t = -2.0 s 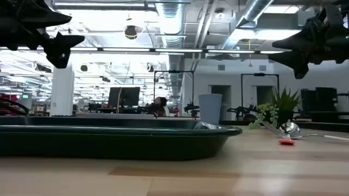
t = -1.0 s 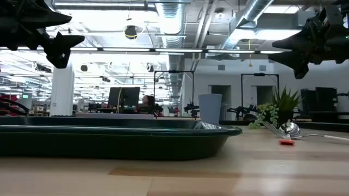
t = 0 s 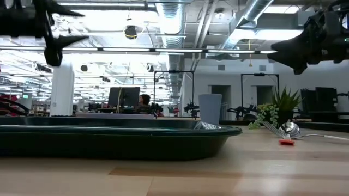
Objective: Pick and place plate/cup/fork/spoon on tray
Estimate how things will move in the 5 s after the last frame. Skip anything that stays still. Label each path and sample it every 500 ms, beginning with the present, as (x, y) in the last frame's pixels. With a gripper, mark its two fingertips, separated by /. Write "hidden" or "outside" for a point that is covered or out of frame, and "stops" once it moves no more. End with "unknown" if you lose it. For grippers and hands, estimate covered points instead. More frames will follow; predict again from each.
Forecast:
lavender plate: (115, 117) (115, 117) (115, 117) (115, 117) (115, 117) (118, 117) (124, 110) (129, 73) (134, 73) (132, 104) (125, 115)
dark green tray: (117, 138) (117, 138) (117, 138) (117, 138) (117, 138) (117, 138) (117, 138) (117, 138) (117, 138) (119, 139) (125, 140)
robot's left gripper: (89, 33)/(86, 14) (99, 9)/outside (92, 60)/(104, 59) (97, 84)/(107, 84) (95, 109)/(104, 110) (96, 117)/(101, 118) (99, 116)/(99, 116) (101, 82)/(101, 82) (102, 79)/(102, 79) (89, 110)/(89, 110) (93, 115)/(93, 114)

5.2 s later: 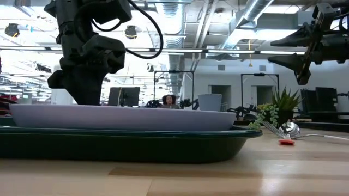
light blue cup: (210, 109) (210, 109) (210, 109) (210, 109) (208, 109) (206, 108) (198, 98) (178, 68) (175, 94) (176, 104) (176, 105)
robot's left gripper: (91, 116)/(96, 114) (99, 91)/(114, 81) (158, 68)/(169, 60) (186, 83)/(197, 77) (190, 97)/(201, 94) (193, 101)/(199, 99) (192, 93)/(192, 93) (169, 61)/(169, 61) (171, 84)/(171, 84) (170, 95)/(170, 94) (173, 94)/(180, 91)

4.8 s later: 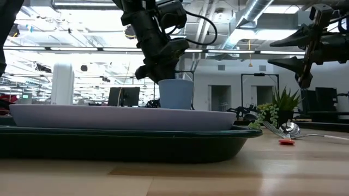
red-handled spoon: (289, 134) (289, 134) (289, 134) (289, 134) (289, 134) (289, 134) (297, 134) (309, 133) (288, 106) (243, 61) (206, 20)
robot's left gripper: (172, 95)/(175, 93) (172, 87)/(183, 81) (172, 56)/(182, 48) (167, 37)/(176, 27) (149, 9)/outside (144, 7)/outside (140, 10)/(149, 2) (140, 10)/(149, 2) (149, 10)/outside (185, 17)/outside (189, 23)/(196, 4)
robot's right gripper: (270, 48)/(269, 64) (269, 40)/(269, 54) (293, 100)/(299, 105) (286, 111)/(297, 118) (335, 113)/(342, 125) (299, 122)/(314, 129) (285, 125)/(297, 129) (284, 127)/(285, 127) (265, 91)/(265, 91) (230, 38)/(230, 38) (204, 21)/(204, 21)

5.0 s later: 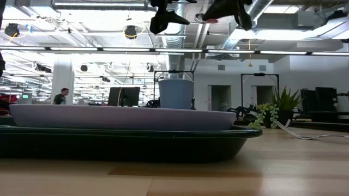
red-handled spoon: (206, 20) (200, 11) (197, 15) (192, 14) (107, 21) hidden hidden (2, 111) hidden hidden (7, 122)
robot's left gripper: (189, 23)/(196, 4) (190, 25)/(196, 9) (193, 19)/(195, 16) (193, 18)/(193, 18) (141, 15)/(141, 15) (59, 59)/(59, 59) (17, 96)/(17, 96) (9, 118)/(9, 118) (3, 121)/(4, 119) (3, 117)/(8, 111) outside/(8, 90)
robot's right gripper: (204, 21)/(204, 21) (201, 11)/(201, 12) (199, 13)/(199, 13) (201, 12)/(203, 16) outside/(224, 1) outside/(220, 8) outside/(220, 8) outside/(220, 8) outside/(220, 8) (218, 0)/(223, 13) (257, 61)/(264, 67)

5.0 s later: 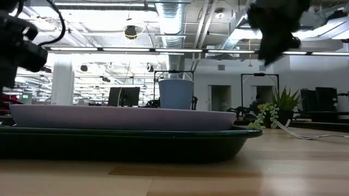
metal fork: (311, 135) (311, 135) (310, 134) (309, 130) (308, 126) (268, 60) (221, 13) (204, 5) (200, 4) (198, 4) (195, 3)
robot's left gripper: outside/(8, 90) (33, 69)/(43, 50) (60, 51)/(67, 30) (63, 52)/(70, 32) (70, 52)/(77, 33) (109, 25)/(112, 8) (161, 4)/outside (176, 14)/(180, 0) (176, 15)/(180, 2) (177, 12)/(179, 5) (180, 7)/(181, 0)
robot's right gripper: (257, 61)/(264, 67) (288, 103)/(283, 106) (282, 114)/(275, 120) (283, 129)/(276, 134) (277, 125)/(276, 125) (231, 56)/(231, 56) (192, 16)/(192, 16) (185, 8)/(185, 8) (184, 9)/(184, 9) (184, 8)/(184, 8) (182, 5)/(182, 5)

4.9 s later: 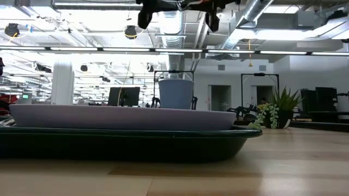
metal fork: (195, 3) (194, 3) (191, 3) (184, 9) (171, 24) (87, 39) (34, 64) (29, 93) (29, 106) (34, 112) (33, 118)
robot's left gripper: (179, 8)/(181, 1) (179, 9)/(180, 3) (179, 9)/(180, 4) (180, 6)/(180, 6) (169, 18)/(169, 18) (97, 18)/(97, 18) (65, 57)/(65, 57) (55, 79)/(55, 79) (55, 96)/(55, 96) (66, 102)/(66, 102) (68, 107)/(68, 107)
robot's right gripper: (182, 6)/(182, 6) (182, 6)/(182, 6) (181, 4)/(181, 4) (180, 4)/(181, 6) (188, 1)/(190, 20) outside/(208, 5) outside/(204, 15) stops

